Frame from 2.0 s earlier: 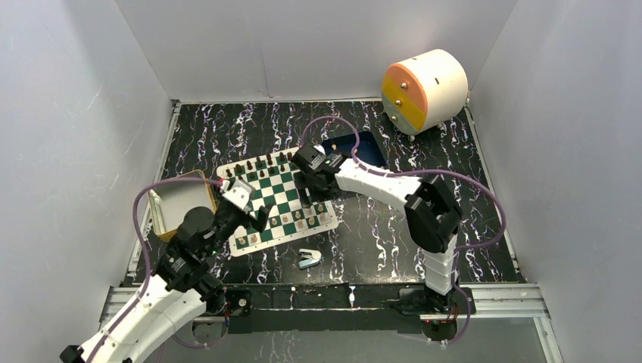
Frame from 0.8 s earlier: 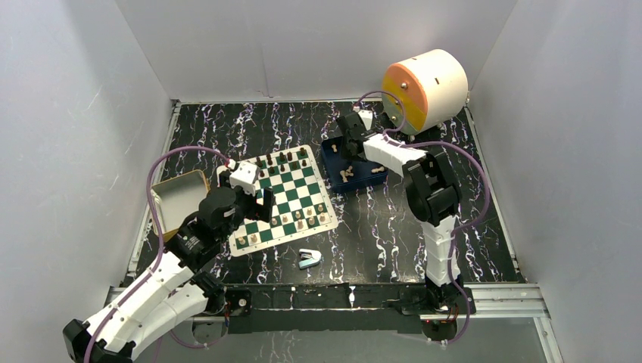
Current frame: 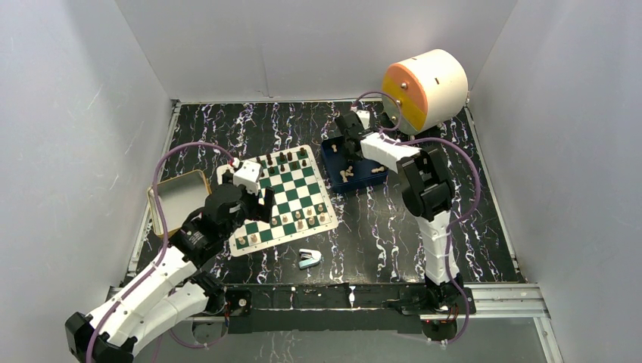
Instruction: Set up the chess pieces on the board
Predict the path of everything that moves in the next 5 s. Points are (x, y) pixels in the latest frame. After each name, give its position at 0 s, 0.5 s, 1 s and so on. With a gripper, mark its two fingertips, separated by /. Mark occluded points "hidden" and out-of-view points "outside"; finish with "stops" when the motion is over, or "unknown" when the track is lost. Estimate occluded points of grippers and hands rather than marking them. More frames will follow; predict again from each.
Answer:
light wooden chess piece: hidden hidden (328, 166) (323, 177) (319, 184) (318, 186) (308, 191) (276, 193) (274, 210) hidden hidden
robot's left gripper: (248, 189)/(274, 198) (259, 185)/(279, 189) (289, 177)/(304, 177) (305, 182)/(320, 180) (313, 178)/(322, 176) (317, 179)/(320, 178) (307, 181)/(309, 181) (269, 182)/(271, 182) (270, 208)/(272, 208) (280, 216)/(282, 217) (276, 219)/(279, 219)
robot's right gripper: (350, 156)/(354, 157) (350, 151)/(353, 150) (329, 171)/(332, 169) (320, 182)/(322, 179) (319, 186)/(320, 183) (318, 187)/(319, 183) (319, 198)/(332, 174) (326, 200)/(342, 179) (333, 193)/(354, 178) (342, 185)/(367, 177) (346, 185)/(371, 179)

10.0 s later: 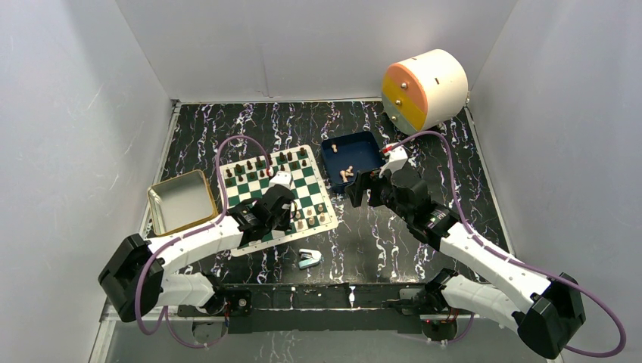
light wooden chess piece: (334, 148) (334, 148) (334, 148) (334, 148) (334, 148) hidden hidden (334, 142) (337, 168) (333, 214) (325, 226)
robot's left gripper: (286, 217)/(288, 218) (288, 217)/(290, 217) (285, 216)/(294, 217) (271, 189)/(297, 192) (236, 195)/(268, 202) (229, 192)/(262, 199) (229, 192)/(261, 198) (233, 192)/(263, 200) (268, 197)/(289, 219) (312, 206)/(315, 234) (324, 210)/(323, 234)
robot's right gripper: (347, 187)/(372, 181) (347, 186)/(373, 180) (347, 186)/(373, 181) (340, 180)/(365, 174) (343, 157)/(352, 155) (333, 152)/(343, 149) (334, 151)/(338, 150) (336, 148)/(338, 147) (339, 171)/(341, 170) (338, 219)/(339, 218) (327, 227)/(328, 226)

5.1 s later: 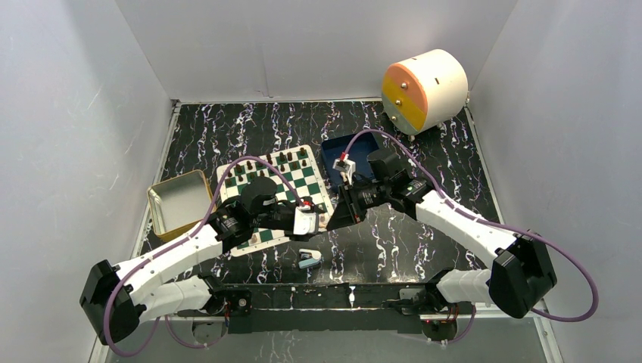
light wooden chess piece: (323, 229) (321, 221) (318, 202) (318, 202) hidden hidden hidden hidden hidden (261, 225) (261, 225)
robot's left gripper: (325, 214)/(323, 232) (322, 218)/(322, 224) (321, 203)/(324, 208) (309, 194)/(322, 215) (275, 187)/(298, 211) (216, 173)/(245, 178) (193, 181)/(219, 180) (191, 183)/(217, 181) (190, 183)/(217, 181) (197, 184)/(226, 183) (235, 190)/(258, 192)
robot's right gripper: (326, 227)/(327, 226) (323, 219)/(324, 218) (321, 200)/(322, 200) (322, 199)/(323, 198) (306, 189)/(308, 189) (264, 206)/(267, 205) (261, 221)/(263, 220) (262, 224)/(264, 222) (258, 223)/(263, 219) (262, 216)/(268, 212) (305, 173)/(315, 169)

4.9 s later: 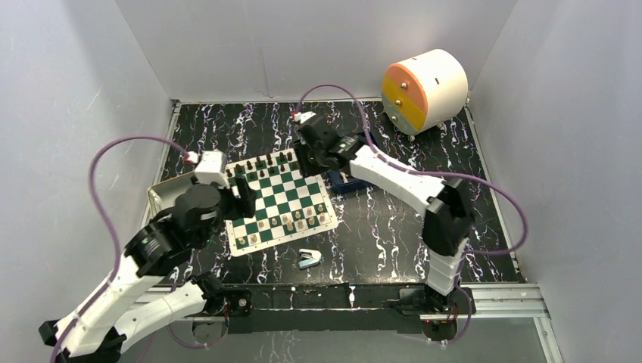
robot's left gripper: (231, 189)/(256, 190) (254, 206)/(264, 207) (258, 218)/(263, 218) (258, 220)/(264, 220) (258, 221)/(262, 221) (259, 221)/(263, 221) (258, 221)/(265, 222) (253, 198)/(278, 201) (251, 193)/(278, 199) (248, 191)/(275, 196) (248, 189)/(273, 194)
robot's right gripper: (301, 173)/(311, 169) (336, 178)/(348, 174) (346, 178)/(358, 173) (345, 177)/(357, 172) (344, 177)/(356, 172) (341, 179)/(353, 175) (339, 180)/(351, 176) (344, 172)/(356, 169) (351, 162)/(364, 157) (343, 155)/(352, 138) (341, 138)/(346, 122)

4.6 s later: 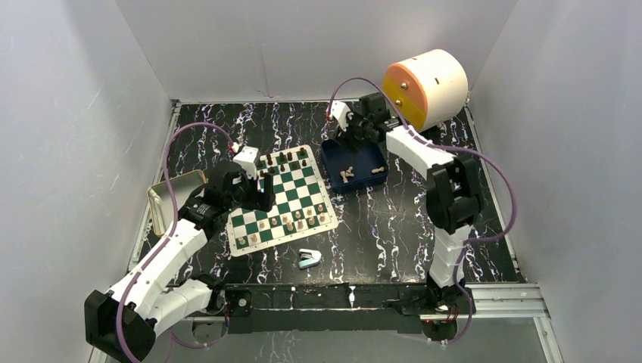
robot's right gripper: (341, 148)/(349, 132) (341, 140)/(345, 125) (341, 149)/(343, 135) (341, 146)/(342, 136) (341, 144)/(342, 136) (344, 142)/(344, 137) (350, 140)/(351, 138) (361, 143)/(361, 143) (372, 145)/(372, 145) (376, 148)/(376, 148) (382, 149)/(382, 149)

